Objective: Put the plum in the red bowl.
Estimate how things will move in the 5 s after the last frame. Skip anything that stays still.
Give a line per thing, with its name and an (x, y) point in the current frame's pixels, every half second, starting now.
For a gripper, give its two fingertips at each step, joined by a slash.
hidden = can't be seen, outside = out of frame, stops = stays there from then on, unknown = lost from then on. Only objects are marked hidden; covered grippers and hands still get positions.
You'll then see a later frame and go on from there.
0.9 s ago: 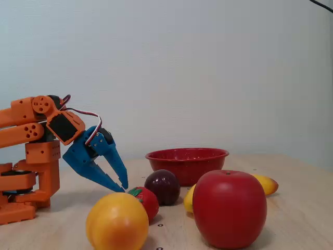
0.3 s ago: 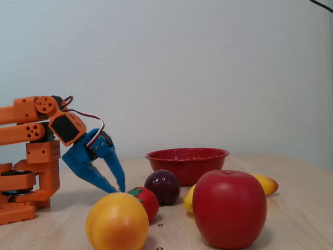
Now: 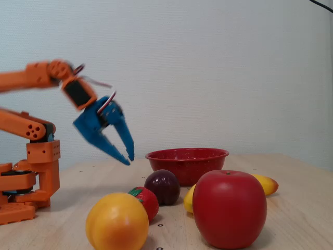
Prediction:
dark purple plum: (162, 187) (162, 187) (162, 187) (162, 187) (162, 187) (167, 187) (161, 182) (158, 151) (162, 121) (166, 128) (180, 157)
blue two-finger gripper: (129, 165)/(132, 160) (131, 170)/(151, 166) (134, 175)/(170, 172) (136, 180)/(189, 178) (142, 190)/(194, 186) (147, 195)/(202, 187) (141, 192)/(187, 191) (138, 162)/(181, 160) (149, 133)/(182, 125) (156, 136)/(183, 127) (166, 144)/(190, 134)

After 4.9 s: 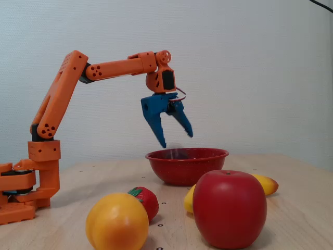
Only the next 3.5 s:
dark purple plum: (176, 156) (196, 161) (196, 165) (198, 166) (199, 166) (197, 167) (195, 167) (193, 167)
blue two-finger gripper: (165, 147)/(191, 137) (172, 128)/(184, 122) (162, 110)/(167, 106) (130, 113)/(133, 109) (113, 144)/(116, 139) (130, 168)/(133, 163) (137, 180)/(139, 175) (133, 184)/(135, 179)

